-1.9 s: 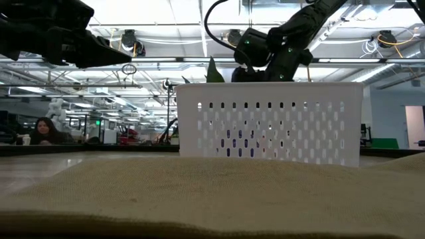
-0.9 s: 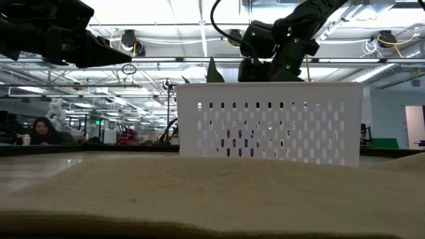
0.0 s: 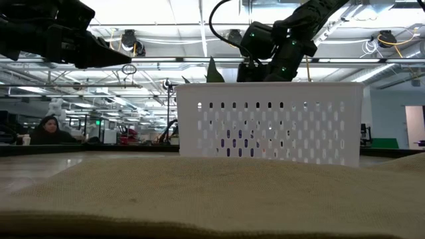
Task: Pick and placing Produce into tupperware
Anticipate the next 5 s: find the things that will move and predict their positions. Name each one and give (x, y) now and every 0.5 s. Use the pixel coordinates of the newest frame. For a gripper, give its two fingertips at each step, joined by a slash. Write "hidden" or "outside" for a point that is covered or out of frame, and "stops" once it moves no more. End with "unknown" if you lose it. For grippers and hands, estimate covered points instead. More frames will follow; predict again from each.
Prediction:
orange round fruit: hidden hidden hidden hidden hidden hidden hidden hidden (255, 111) (259, 86) (262, 62)
robot's right gripper: (253, 127)/(251, 128) (261, 128)/(254, 131) (265, 130)/(250, 128) (264, 131)/(248, 128) (259, 132)/(245, 131) (259, 150)/(246, 148) (263, 151)/(250, 149) (261, 151)/(251, 150) (256, 131)/(247, 131) (256, 90)/(250, 94) (258, 53)/(249, 63)

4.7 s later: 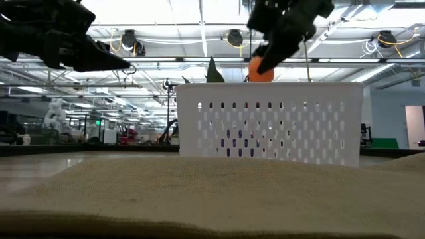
orange round fruit: (261, 70) (262, 57) (263, 44) (267, 37) (280, 56) (290, 81) (292, 105) (287, 109) (282, 114) (273, 116) (270, 116)
robot's right gripper: (259, 72)/(252, 78) (257, 52)/(248, 61) (256, 46)/(247, 58) (267, 27)/(253, 44) (285, 45)/(272, 63) (288, 84)/(274, 97) (291, 105)/(274, 112) (275, 91)/(261, 99) (286, 122)/(267, 125) (278, 122)/(256, 123) (276, 122)/(254, 122)

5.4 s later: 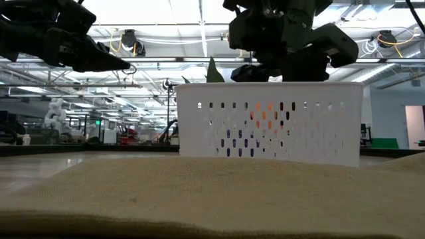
orange round fruit: (270, 117) (273, 126) (274, 135) (274, 135) (275, 137) (276, 137) (276, 137) (280, 140) (284, 144) (287, 145) (288, 145)
robot's right gripper: (277, 121)/(256, 122) (284, 135)/(262, 136) (286, 146)/(263, 145) (285, 146)/(263, 146) (288, 147)/(268, 147) (285, 146)/(265, 146) (286, 146)/(266, 146) (288, 146)/(266, 146) (284, 137)/(263, 138) (275, 116)/(256, 118) (269, 112)/(263, 113)

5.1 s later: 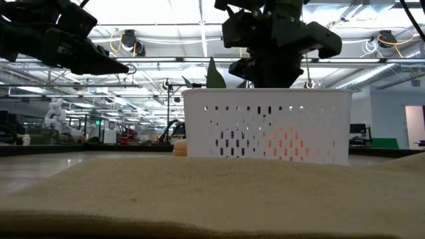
robot's left gripper: (129, 70)/(128, 70) (129, 71)/(128, 71) (128, 73)/(127, 73) (128, 73)/(127, 72) (128, 73)/(127, 73) (127, 76)/(126, 76) (127, 76)/(126, 76) (127, 77)/(126, 76) (127, 76)/(126, 76) (128, 81)/(127, 81) (139, 93)/(139, 93)
robot's right gripper: (266, 113)/(265, 113) (229, 76)/(229, 76) (249, 42)/(249, 42) (279, 49)/(279, 49) (288, 50)/(288, 50) (302, 45)/(302, 45) (311, 47)/(311, 47) (320, 42)/(320, 42) (321, 51)/(321, 51) stops

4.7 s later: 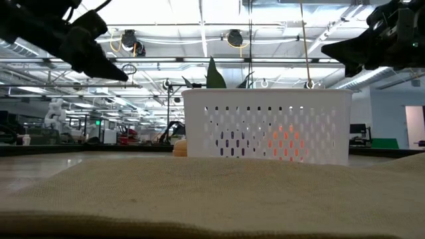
robot's left gripper: (129, 80)/(129, 80) (149, 97)/(149, 97) (154, 101)/(154, 102) (157, 101)/(154, 98) (170, 113)/(164, 110) (184, 123)/(181, 122) (190, 127)/(190, 127) (191, 129)/(191, 129) (192, 140)/(188, 143) (191, 153)/(187, 160) (196, 153)/(193, 162)

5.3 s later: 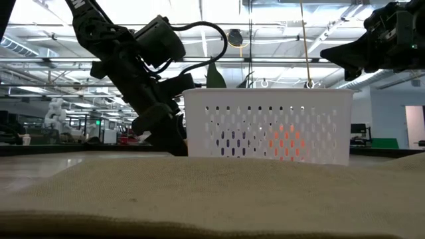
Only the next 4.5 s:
tan round bun: (190, 148) (190, 146) (190, 144) (181, 132) (168, 100) (158, 76) (148, 61) (145, 46) (171, 32) (201, 34)
robot's left gripper: (196, 152)/(194, 161) (195, 154)/(193, 161) (194, 154)/(193, 160) (180, 135)/(178, 140) (170, 105)/(166, 109) (152, 81)/(147, 82) (137, 70)/(130, 68) (146, 60)/(139, 56) (175, 39)/(166, 31) (210, 44)/(202, 38)

